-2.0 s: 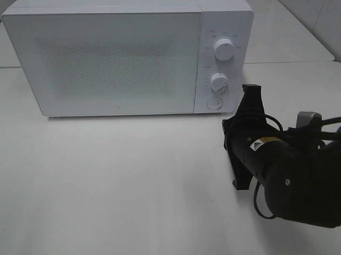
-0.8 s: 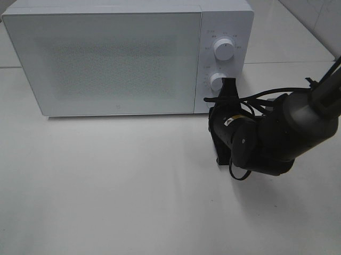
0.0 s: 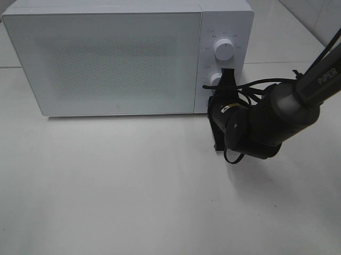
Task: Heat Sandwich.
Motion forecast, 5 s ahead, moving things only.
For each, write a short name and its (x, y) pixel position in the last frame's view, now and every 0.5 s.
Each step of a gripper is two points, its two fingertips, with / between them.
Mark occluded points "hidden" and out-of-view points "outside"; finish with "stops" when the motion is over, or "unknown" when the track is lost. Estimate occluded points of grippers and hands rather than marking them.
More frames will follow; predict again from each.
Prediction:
white microwave door: (109, 64) (109, 64) (109, 64) (106, 69) (90, 93) (68, 113) (62, 117) stops
right gripper: (214, 100)/(214, 105) (215, 101)/(215, 105) (214, 101)/(214, 105) (215, 100)/(215, 105) (215, 100)/(215, 104) (214, 99)/(214, 103) (216, 101)/(216, 105) (215, 118)/(216, 121) (213, 138)/(216, 140) (219, 153)/(222, 155) (236, 160)/(240, 162)

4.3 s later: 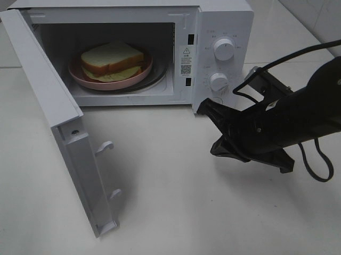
right gripper: (212, 150)/(215, 152) (229, 157)/(233, 159) (246, 165)/(251, 166) (260, 170)/(265, 172) (248, 169)/(252, 171) (233, 163)/(236, 165) (208, 138)/(211, 140) (182, 119)/(185, 121) (155, 108)/(159, 109) (132, 102)/(136, 105) (119, 95)/(121, 106)

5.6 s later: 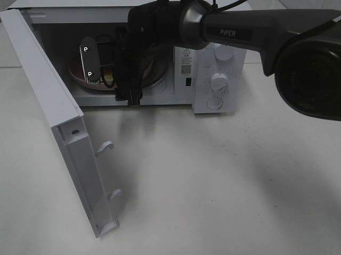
pink plate: (110, 70) (111, 70) (117, 67) (122, 71) (117, 72) (114, 76) (117, 80) (143, 94) (175, 105) (216, 115) (253, 118)
sandwich: (112, 62) (113, 62) (121, 61) (127, 65) (124, 64) (122, 69) (125, 74) (150, 87) (184, 97) (224, 107) (260, 110)
right gripper: (116, 83)/(118, 99) (120, 79)/(121, 93) (127, 81)/(127, 88) (133, 85)/(134, 90) (140, 84)/(141, 89) (144, 87)/(145, 92) (150, 91)/(152, 96) (180, 106)/(182, 111) (217, 118)/(219, 123) (262, 129)/(265, 135) (301, 133)/(303, 140)

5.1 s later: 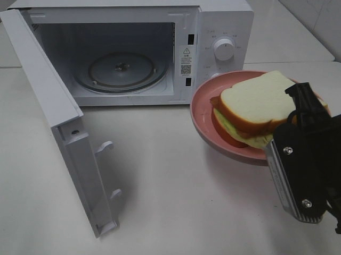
pink plate: (260, 118) (289, 117) (318, 116) (340, 122) (340, 158) (340, 177) (340, 180) stops
sandwich: (266, 110) hidden hidden hidden hidden hidden (340, 176) stops
right gripper: (309, 133)/(311, 140) (320, 135)/(321, 141) (332, 136)/(332, 143) (340, 143)/(340, 149) (340, 171)/(340, 177) (326, 180)/(323, 185) (312, 180)/(308, 185) (308, 181)/(302, 188) (314, 173)/(284, 190) (323, 172)/(298, 179) (337, 182)/(311, 175)

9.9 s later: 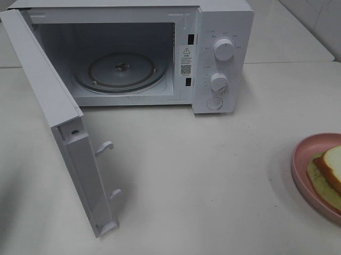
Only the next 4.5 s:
white microwave door: (62, 117) (62, 117) (62, 117) (75, 107) (95, 91) (105, 78) (108, 69) (108, 67) (108, 65) (109, 64)
left gripper: outside outside (12, 98)/(17, 101) (42, 93)/(46, 97) (81, 81)/(86, 84) (111, 71)/(116, 73) (125, 60)/(129, 61) (130, 66)/(135, 68) (135, 73)/(140, 74) (138, 76)/(143, 78)

